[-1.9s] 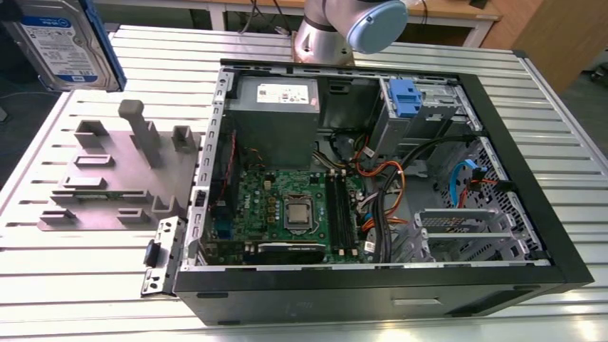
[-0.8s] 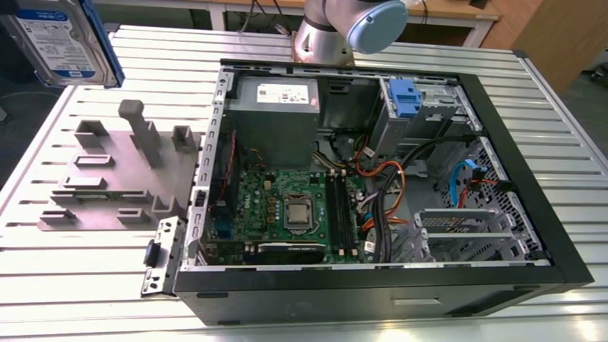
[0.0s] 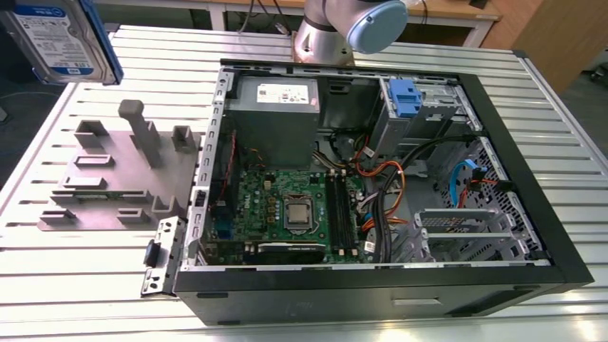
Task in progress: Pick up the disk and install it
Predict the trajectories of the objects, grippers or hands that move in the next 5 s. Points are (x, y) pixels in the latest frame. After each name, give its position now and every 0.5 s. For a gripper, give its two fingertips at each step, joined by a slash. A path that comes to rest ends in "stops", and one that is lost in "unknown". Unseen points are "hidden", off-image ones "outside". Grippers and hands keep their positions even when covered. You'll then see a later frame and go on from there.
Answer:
hard disk in blue caddy: (59, 31) (58, 30) (58, 29) (57, 28) (56, 26) (54, 23) (53, 22) (52, 21) (52, 21) (51, 19) (49, 15)
gripper: outside/(9, 8) outside/(8, 6) outside/(7, 6) outside/(6, 4) outside/(4, 1) outside outside outside outside outside outside

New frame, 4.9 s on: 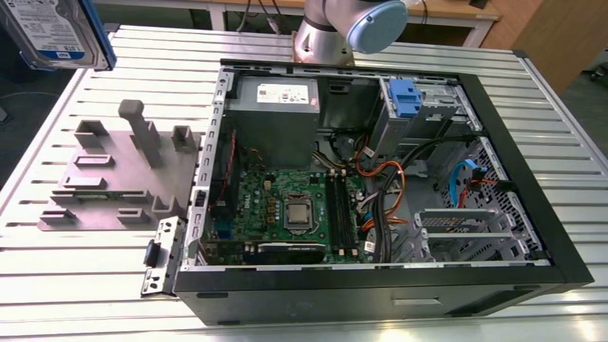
hard disk in blue caddy: (49, 16) (48, 13) (46, 10) (45, 8) (44, 7) (43, 4) stops

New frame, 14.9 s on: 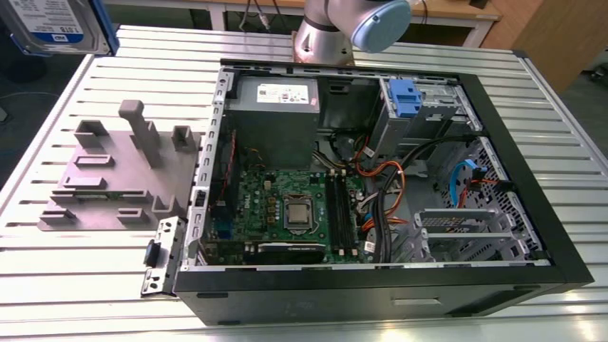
hard disk in blue caddy: (49, 0) (53, 1) (58, 2) (66, 3) (67, 3) (68, 4) (69, 5) (70, 5) (71, 6) (78, 7) (86, 7)

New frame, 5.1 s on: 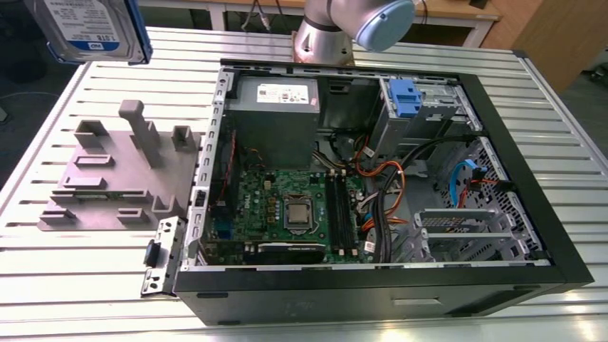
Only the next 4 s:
hard disk in blue caddy: (87, 8) (89, 8) (89, 9) (88, 9) (88, 9) (93, 10) (99, 12) (103, 14) (103, 18)

